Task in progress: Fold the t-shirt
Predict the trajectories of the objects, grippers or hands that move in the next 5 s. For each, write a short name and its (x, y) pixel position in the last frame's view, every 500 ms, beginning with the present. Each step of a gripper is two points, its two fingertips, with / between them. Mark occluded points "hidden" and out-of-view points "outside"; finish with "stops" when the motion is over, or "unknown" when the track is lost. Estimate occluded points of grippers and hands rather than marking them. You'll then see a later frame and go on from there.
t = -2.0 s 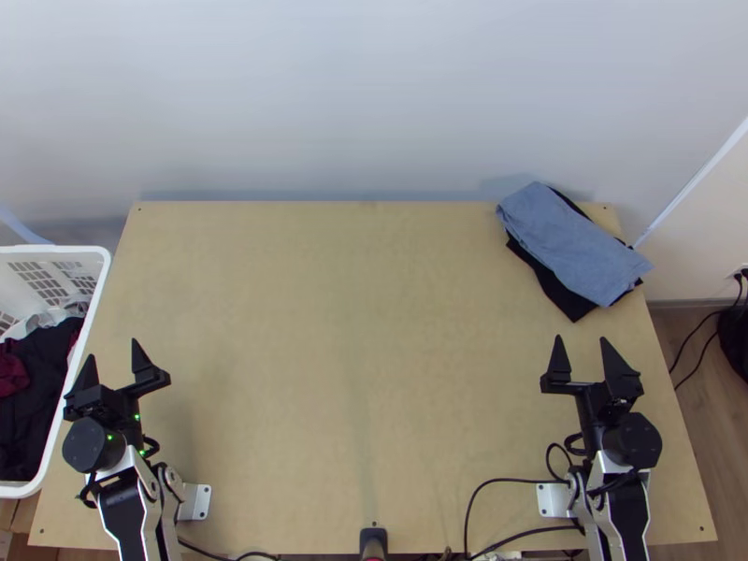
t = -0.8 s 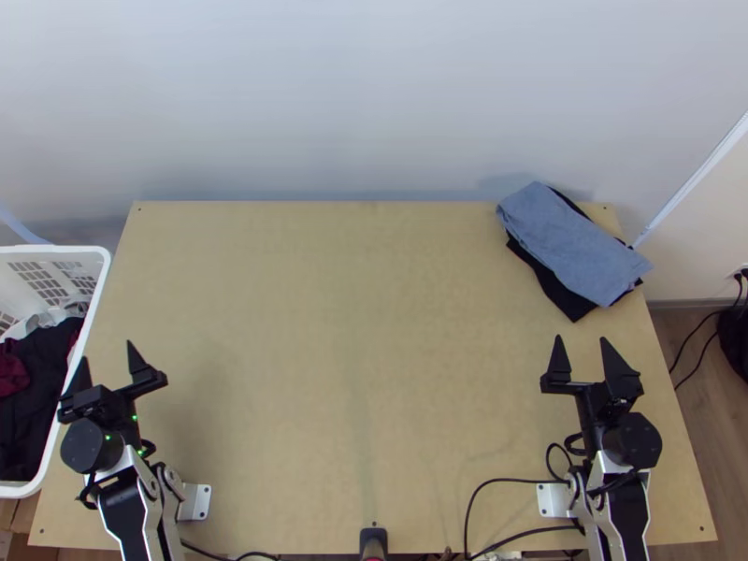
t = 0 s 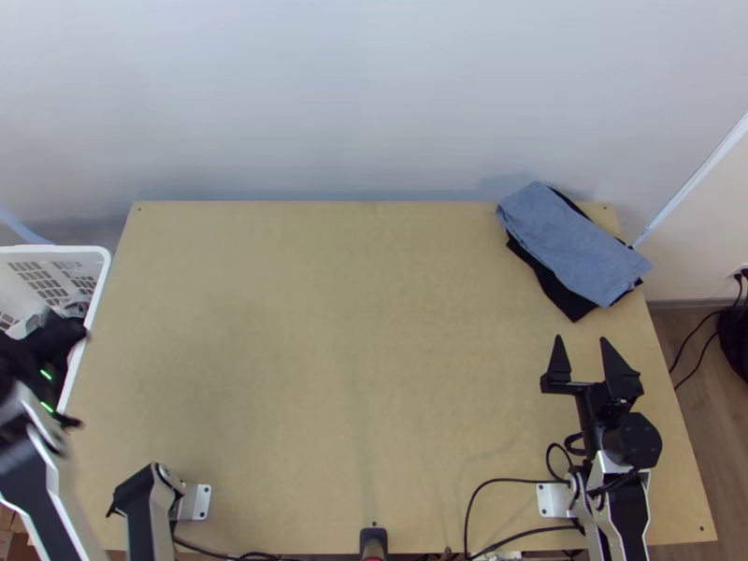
light grey t-shirt: (33, 327) (33, 327) (33, 327) (33, 327) (33, 327) (33, 327) (33, 327) (26, 347) (24, 338) (21, 330) (47, 295)
robot's left gripper: (27, 316)/(27, 316) outside (10, 335)/(10, 335) (50, 348)/(50, 348) (70, 347)/(70, 347) (78, 344)/(78, 344) (83, 353)/(83, 353) outside outside outside (7, 171)/(7, 171)

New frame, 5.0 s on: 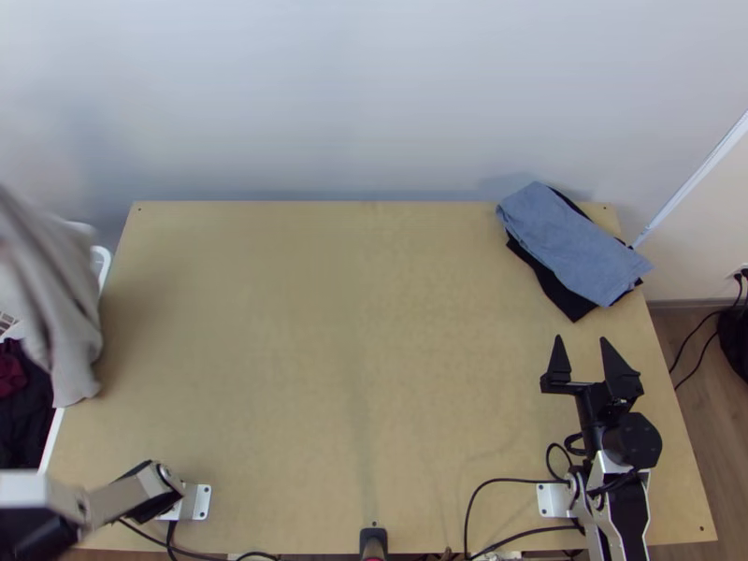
light grey t-shirt: (47, 295) (146, 321) (201, 334) (264, 339) (311, 340) (332, 340) (337, 340) (348, 344) stops
robot's left gripper: (7, 171)/(7, 171) (246, 251)/(246, 251) (352, 300)/(352, 300) (445, 324)/(445, 324) (511, 326)/(511, 326) (533, 315)/(533, 315) (506, 304)/(506, 304) (496, 323)/(496, 323) (398, 218)/(398, 218) (257, 208)/(257, 208) (204, 264)/(204, 264)
robot's right gripper: (582, 335)/(582, 335) (582, 335)/(582, 335) (582, 335)/(582, 335) (582, 335)/(582, 335) (582, 335)/(582, 335) (582, 335)/(582, 335) (582, 335)/(582, 335) (582, 335)/(582, 335) (582, 335)/(582, 335) (579, 335)/(579, 335) (557, 336)/(557, 336)

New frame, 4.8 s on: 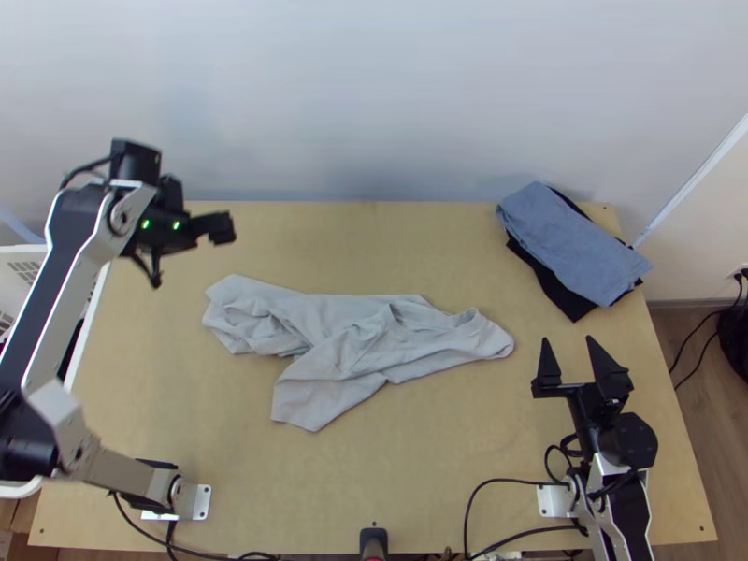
light grey t-shirt: (348, 344) (348, 344) (348, 344) (348, 344) (348, 344) (348, 344) (348, 344) (348, 341) (350, 335) (353, 328) (358, 324)
robot's left gripper: (218, 241)/(218, 241) (192, 285)/(192, 285) (193, 300)/(193, 300) (192, 295)/(192, 295) (188, 295)/(188, 295) (188, 294)/(188, 294) (185, 295)/(185, 295) (191, 293)/(191, 293) (216, 289)/(216, 289) (224, 289)/(224, 289) (215, 295)/(215, 295)
robot's right gripper: (567, 335)/(567, 335) (539, 340)/(539, 340) (465, 320)/(465, 320) (379, 372)/(379, 372) (356, 364)/(356, 364) (342, 363)/(342, 363) (341, 366)/(341, 366) (357, 338)/(357, 338) (413, 297)/(413, 297) (454, 289)/(454, 289) (486, 277)/(486, 277)

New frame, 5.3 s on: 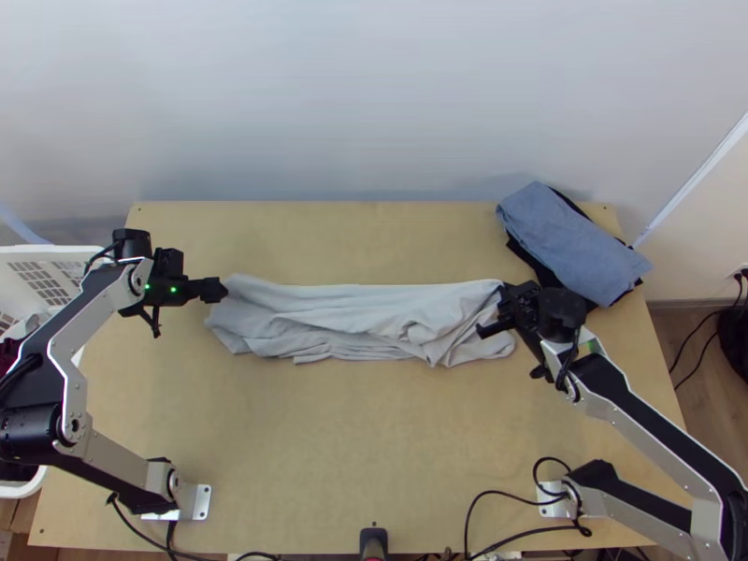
light grey t-shirt: (361, 321) (367, 320) (369, 319) (369, 319) (369, 319) (369, 319) (370, 319) (373, 314) (366, 284) (342, 235) (313, 179)
robot's left gripper: (214, 291)/(214, 291) (214, 293)/(214, 293) (214, 322)/(214, 322) (229, 331)/(229, 331) (239, 328)/(239, 328) (242, 331)/(242, 331) (243, 327)/(243, 327) (218, 292)/(218, 292) (169, 220)/(169, 220) (103, 159)/(103, 159) (52, 91)/(52, 91)
robot's right gripper: (502, 279)/(502, 279) (518, 284)/(518, 284) (522, 284)/(522, 284) (521, 285)/(521, 285) (521, 284)/(521, 284) (521, 286)/(521, 286) (522, 285)/(522, 285) (530, 281)/(530, 281) (538, 231)/(538, 231) (520, 175)/(520, 175) (533, 73)/(533, 73)

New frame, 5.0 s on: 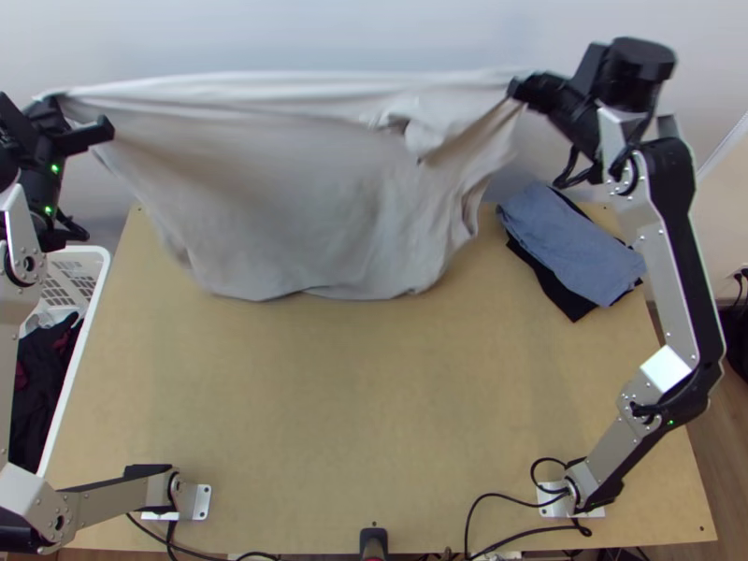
light grey t-shirt: (311, 175) (341, 119) (367, 231) (363, 383) (361, 414) (363, 371) (357, 322) stops
robot's left gripper: (48, 87)/(48, 87) outside outside (117, 278)/(117, 278) (189, 288)/(189, 288) (211, 236)/(211, 236) (211, 208)/(211, 208) (208, 197)/(208, 197) (185, 201)/(185, 201) (156, 190)/(156, 190) (141, 210)/(141, 210)
robot's right gripper: (538, 66)/(538, 66) outside outside (589, 238)/(589, 238) (510, 274)/(510, 274) (498, 210)/(498, 210) (479, 187)/(479, 187) (475, 177)/(475, 177) (513, 215)/(513, 215) (538, 322)/(538, 322) (514, 387)/(514, 387)

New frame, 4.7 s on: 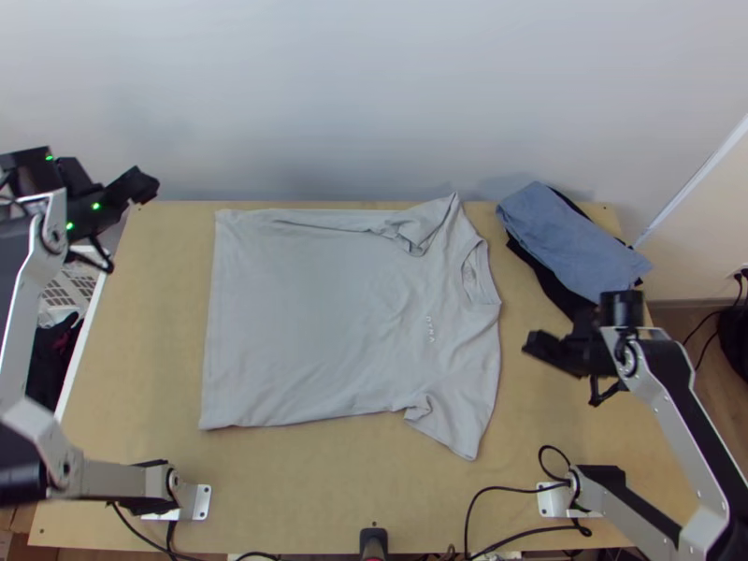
light grey t-shirt: (353, 319) (353, 319) (353, 319) (353, 319) (353, 319) (353, 319) (353, 319) (355, 318) (357, 310) (360, 280) (355, 224)
robot's left gripper: (145, 190)/(145, 190) (137, 213)/(137, 213) (137, 220)/(137, 220) (134, 219)/(134, 219) (133, 219)/(133, 219) (187, 329)/(187, 329) (199, 426)/(199, 426) (210, 419)/(210, 419) (213, 395)/(213, 395) (200, 309)/(200, 309) (152, 191)/(152, 191)
robot's right gripper: (530, 355)/(530, 355) (507, 395)/(507, 395) (498, 396)/(498, 396) (487, 393)/(487, 393) (475, 388)/(475, 388) (473, 386)/(473, 386) (474, 385)/(474, 385) (476, 385)/(476, 385) (490, 377)/(490, 377) (509, 319)/(509, 319) (538, 189)/(538, 189)

